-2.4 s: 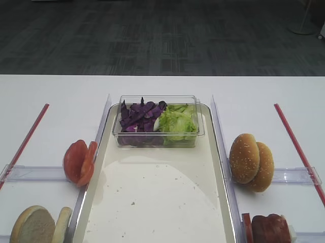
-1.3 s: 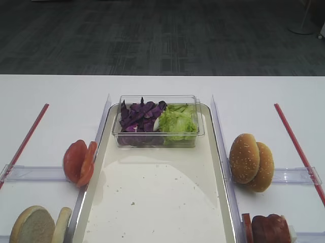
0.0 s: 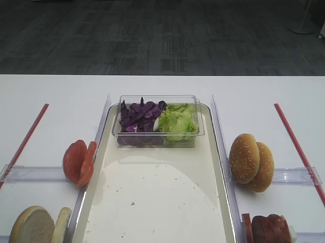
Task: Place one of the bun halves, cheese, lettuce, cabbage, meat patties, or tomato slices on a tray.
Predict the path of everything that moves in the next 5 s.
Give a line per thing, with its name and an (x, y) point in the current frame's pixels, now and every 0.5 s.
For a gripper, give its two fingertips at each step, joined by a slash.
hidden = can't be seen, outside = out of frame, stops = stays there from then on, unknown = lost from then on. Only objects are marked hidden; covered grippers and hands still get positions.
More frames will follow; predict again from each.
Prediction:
black gripper: outside (0, 198)/(3, 207) (0, 206)/(22, 215) (21, 213)/(57, 215) (32, 214)/(68, 216) (38, 220)/(72, 224) (41, 228)/(74, 232) (45, 232)/(72, 235) (49, 233)/(67, 235) (50, 233)/(64, 234) (50, 233)/(63, 234)

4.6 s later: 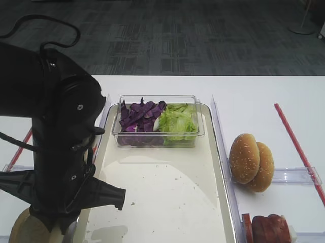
plain bun half: (58, 231) (57, 231) (59, 225) (79, 210) (100, 195) (122, 196) (145, 198) (167, 199) (169, 202) (171, 207) (171, 209)
black gripper: (50, 233)/(63, 234) (49, 232)/(63, 234) (52, 224)/(66, 226) (71, 204)/(84, 207) (89, 184)/(102, 187) (111, 187)/(123, 189) (133, 190)/(143, 191) (155, 193)/(164, 193) (157, 196)/(166, 196) (157, 201)/(166, 201) (156, 204)/(165, 203)

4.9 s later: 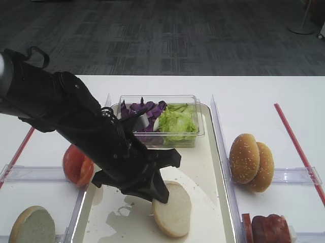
plain bun half: (172, 209) (167, 210) (173, 215) stops
black gripper: (157, 204)/(166, 203) (151, 204)/(160, 203) (146, 203)/(159, 201) (134, 184)/(149, 184) (110, 160)/(126, 161) (64, 150)/(82, 153) (27, 148)/(45, 152) (0, 145)/(6, 148) (0, 142)/(0, 144) outside outside

